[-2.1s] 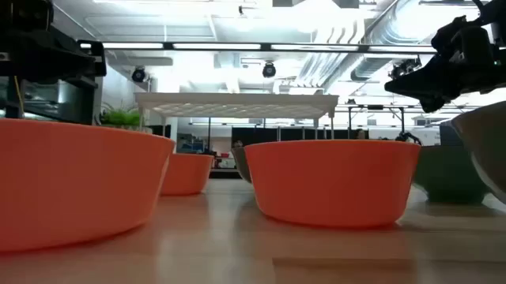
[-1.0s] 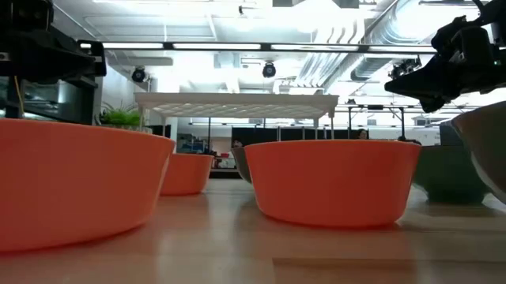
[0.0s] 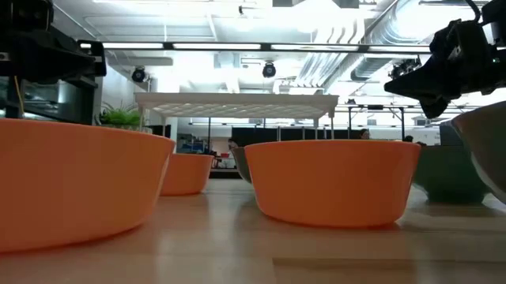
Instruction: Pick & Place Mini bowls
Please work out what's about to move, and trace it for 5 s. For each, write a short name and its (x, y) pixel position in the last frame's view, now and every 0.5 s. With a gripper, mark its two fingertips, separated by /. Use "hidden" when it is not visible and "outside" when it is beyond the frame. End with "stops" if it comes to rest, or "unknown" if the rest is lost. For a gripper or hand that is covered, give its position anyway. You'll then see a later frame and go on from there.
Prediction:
right gripper: (385, 88)/(387, 85) (385, 86)/(387, 83) (388, 80)/(389, 77) (405, 81)/(408, 79) (438, 96)/(442, 96) (452, 110)/(456, 110) (460, 123)/(464, 124) (461, 139)/(468, 141) (452, 158)/(465, 163) (448, 166)/(463, 172) (453, 171)/(459, 173)

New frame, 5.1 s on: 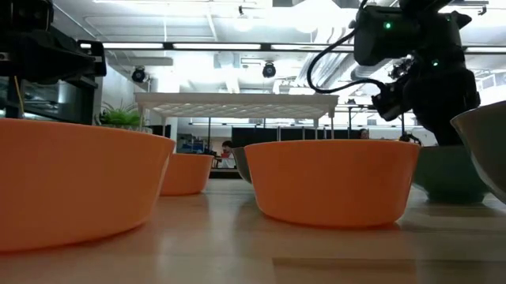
green mini bowl: (454, 174) (446, 156) (423, 110) (372, 52) (321, 55) (292, 76) (284, 86) (281, 87) (278, 86) stops
right gripper: (454, 172)/(458, 174) (449, 155)/(453, 156) (427, 111)/(431, 112) (377, 57)/(381, 57) (330, 60)/(334, 61) (305, 80)/(308, 80) (300, 88)/(304, 89) (298, 89)/(302, 90) (295, 89)/(303, 91) (294, 82)/(308, 88) (311, 59)/(322, 70)

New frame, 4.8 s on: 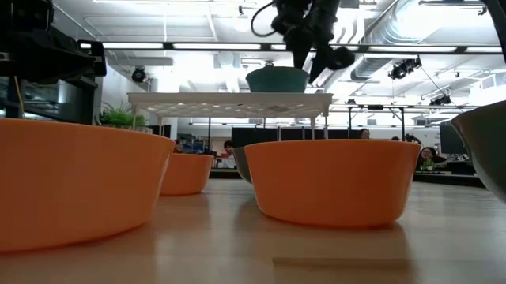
right gripper: (298, 72)/(311, 82) (329, 40)/(340, 52) (348, 13)/(356, 28) outside outside outside outside outside outside outside outside

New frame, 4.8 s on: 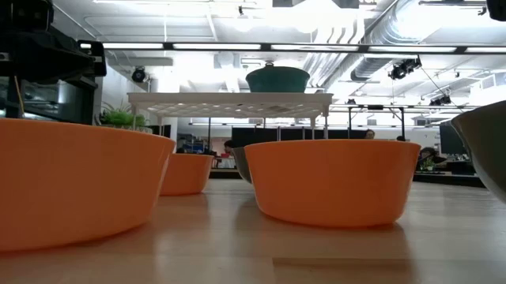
green mini bowl: (504, 159) (504, 155) (504, 151) (504, 152) (504, 148) (504, 133) (468, 57) (434, 34) (368, 23) (311, 26) (297, 36)
right gripper: outside outside outside outside outside outside outside (487, 9)/(492, 8) (395, 9)/(399, 9) (319, 15)/(323, 14) (308, 27)/(311, 26)

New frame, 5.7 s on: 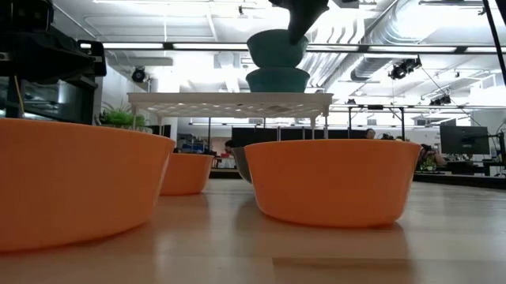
green mini bowl: (277, 50) (276, 62) (275, 68) (273, 70) (274, 78) (273, 79) (275, 77) stops
right gripper: (291, 43)/(294, 43) (286, 54)/(290, 54) (284, 60)/(287, 60) (283, 62)/(286, 62) (286, 69)/(289, 69) (285, 70)/(288, 70) (286, 64)/(291, 65) (287, 58)/(293, 59) (287, 58)/(293, 58) (289, 59)/(294, 61) (289, 61)/(293, 62)

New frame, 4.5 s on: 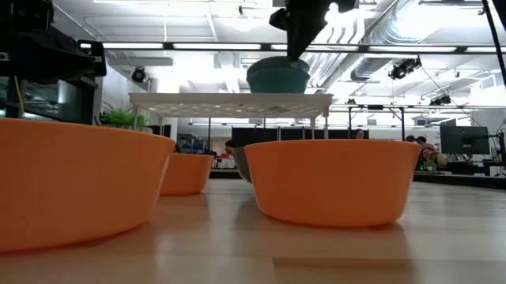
right gripper: (289, 59)/(294, 61) (289, 61)/(293, 62) (289, 62)/(293, 63) (287, 63)/(293, 63) (287, 58)/(296, 56) (300, 46)/(310, 45) (327, 34)/(339, 39) (356, 43)/(370, 50) (334, 112)/(355, 117) (317, 144)/(346, 149) (306, 148)/(338, 156)

